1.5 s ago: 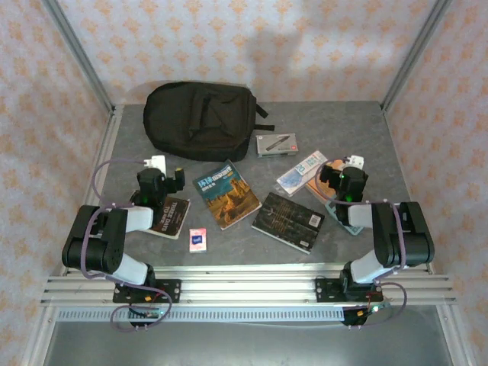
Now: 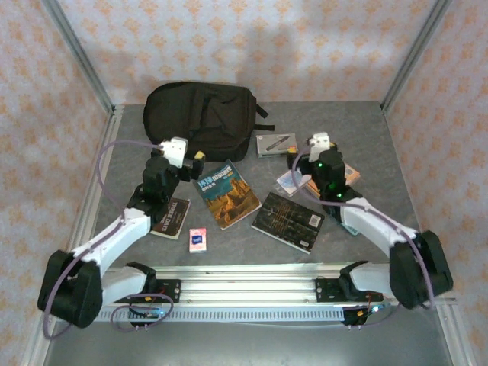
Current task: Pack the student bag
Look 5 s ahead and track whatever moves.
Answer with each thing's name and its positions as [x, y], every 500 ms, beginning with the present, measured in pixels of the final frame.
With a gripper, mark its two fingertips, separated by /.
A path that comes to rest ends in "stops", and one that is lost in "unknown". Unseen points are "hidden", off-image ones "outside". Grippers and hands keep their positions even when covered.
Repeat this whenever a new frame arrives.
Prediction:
black backpack: [200, 122] [200, 122] [200, 122] [202, 121] [204, 121] [221, 137] [237, 148] stops
gray pen box: [277, 145] [277, 145] [277, 145] [277, 145] [277, 145] [285, 148] hidden [291, 149] stops
robot's left gripper: [169, 146]/[198, 153] [153, 144]/[186, 146] [141, 176]/[174, 172] [130, 183]/[163, 177] [128, 183]/[161, 176] [127, 183]/[161, 176] [132, 183]/[165, 177] [140, 184]/[172, 179] stops
robot's right gripper: [294, 149]/[322, 144] [287, 120]/[320, 120] [252, 140]/[279, 142] [241, 130]/[256, 137] [245, 127]/[246, 127] [261, 121]/[261, 121] [302, 138]/[323, 138] [253, 159]/[267, 173] [248, 167]/[256, 177] [270, 149]/[281, 165] [236, 170]/[244, 186]

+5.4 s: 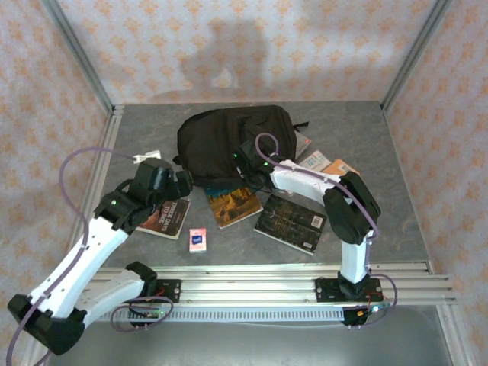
black backpack: [236, 147] [241, 151] [244, 153] [243, 154] [242, 154] [242, 154] [243, 153] [245, 149] [247, 144] stops
robot's left gripper: [156, 184]/[184, 177] [206, 183]/[222, 182] [215, 186]/[229, 184] [221, 188]/[233, 185] [229, 188]/[235, 186] [229, 186]/[229, 186] [217, 178]/[217, 178] [199, 177]/[199, 177] [196, 173]/[196, 173] [226, 172]/[226, 172] [226, 171]/[226, 171]
robot's right gripper: [246, 175]/[246, 176] [257, 173]/[257, 173] [261, 180]/[261, 180] [260, 181]/[260, 181] [258, 181]/[258, 181] [258, 180]/[258, 181] [259, 179]/[259, 179] [263, 175]/[263, 175] [261, 154]/[261, 154] [278, 156]/[297, 162] [257, 163]/[271, 177]

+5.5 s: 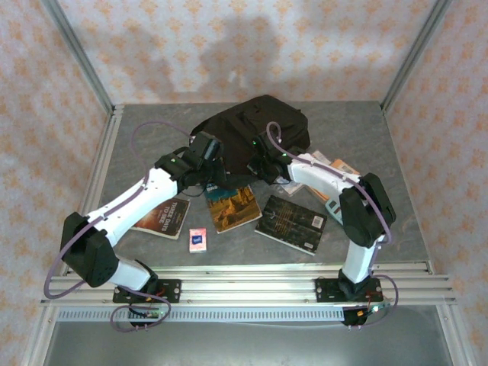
black backpack: [249, 140] [248, 144] [248, 147] [248, 150] [249, 151] stops
robot's left gripper: [220, 171]/[220, 171] [207, 166]/[207, 166] [201, 177]/[201, 177] [209, 183]/[209, 183] [223, 185]/[223, 185] [223, 185]/[223, 185] [209, 179]/[209, 179] [204, 181]/[204, 181] [214, 187]/[214, 187] [218, 182]/[218, 182] [217, 181]/[217, 181]
robot's right gripper: [253, 170]/[254, 170] [253, 169]/[253, 170] [265, 173]/[265, 173] [278, 166]/[291, 168] [272, 167]/[285, 179] [269, 184]/[270, 186] [269, 184]/[269, 185] [277, 183]/[277, 183] [282, 170]/[293, 169] [289, 164]/[298, 172] [250, 178]/[260, 195]

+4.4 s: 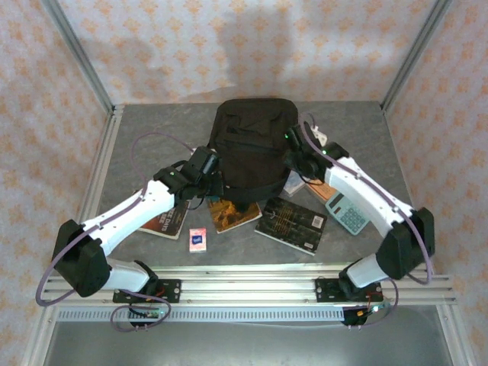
black backpack: [252, 149] [252, 149] [252, 149] [252, 149] [251, 148] [251, 148] [252, 149] [254, 151] [255, 151] [254, 149] [243, 144]
robot's left gripper: [218, 183]/[218, 183] [217, 181]/[217, 181] [217, 180]/[217, 180] [216, 179]/[216, 179] [213, 177]/[213, 177] [210, 174]/[210, 174] [208, 174]/[208, 174] [207, 169]/[207, 169] [203, 165]/[203, 165] [202, 153]/[202, 153] [197, 145]/[197, 145]
robot's right gripper: [291, 158]/[302, 164] [257, 176]/[267, 193] [245, 179]/[255, 197] [241, 186]/[245, 194] [247, 187]/[247, 188] [252, 186]/[253, 186] [261, 187]/[261, 187] [267, 188]/[267, 188] [271, 192]/[271, 192] [273, 190]/[273, 190] [277, 189]/[277, 189]

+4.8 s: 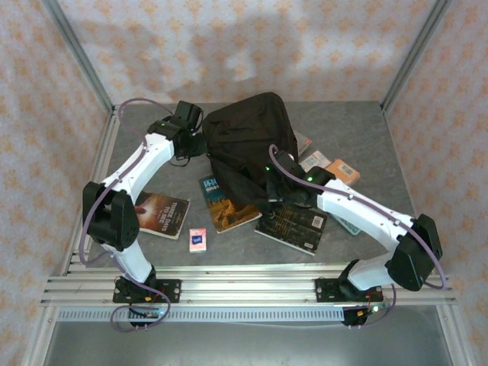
black backpack: [252, 147] [230, 139] [212, 136] [215, 156] [216, 168] [217, 168] [217, 168] [218, 168] [218, 168] [220, 168] [223, 169]
robot's left gripper: [196, 149]/[196, 149] [198, 143]/[198, 143] [162, 127]/[162, 127] [155, 167]/[168, 161] [230, 169]/[249, 183] [244, 178]/[256, 197] [246, 183]/[246, 184] [236, 171]/[236, 171] [226, 163]/[226, 163] [215, 152]/[235, 158] [240, 150]/[240, 150]
robot's right gripper: [276, 189]/[276, 189] [278, 186]/[278, 186] [260, 150]/[260, 150] [267, 196]/[281, 194] [281, 176]/[302, 178] [318, 170]/[341, 178] [319, 173]/[340, 180] [298, 175]/[311, 178] [261, 181]/[266, 183] [241, 164]/[245, 167] [241, 165]/[244, 167]

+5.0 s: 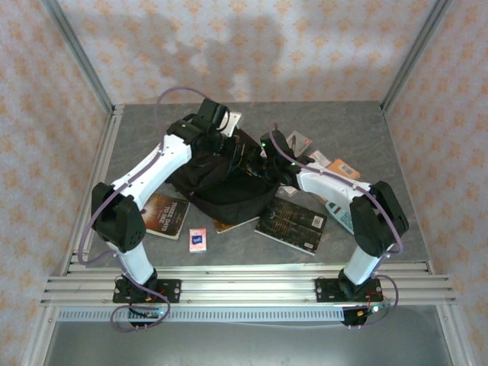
black backpack: [223, 169] [222, 169] [222, 169] [222, 169] [222, 169] [223, 169] [223, 169] [223, 169] [220, 168] [211, 164] [210, 162]
robot's left gripper: [240, 149]/[240, 150] [225, 156]/[225, 156] [221, 162]/[221, 162] [194, 143]/[215, 144] [211, 151]/[231, 150] [228, 162]/[238, 160] [232, 163]/[243, 160] [235, 168]/[244, 165] [228, 155]/[228, 155] [213, 147]/[213, 147] [212, 147]/[212, 147]
robot's right gripper: [241, 165]/[244, 167] [253, 166]/[257, 169] [246, 158]/[251, 161] [233, 152]/[237, 155] [238, 166]/[242, 169] [239, 165]/[243, 168] [239, 165]/[242, 167] [240, 164]/[242, 166] [246, 162]/[253, 166] [233, 188]/[249, 185] [192, 235]/[216, 218]

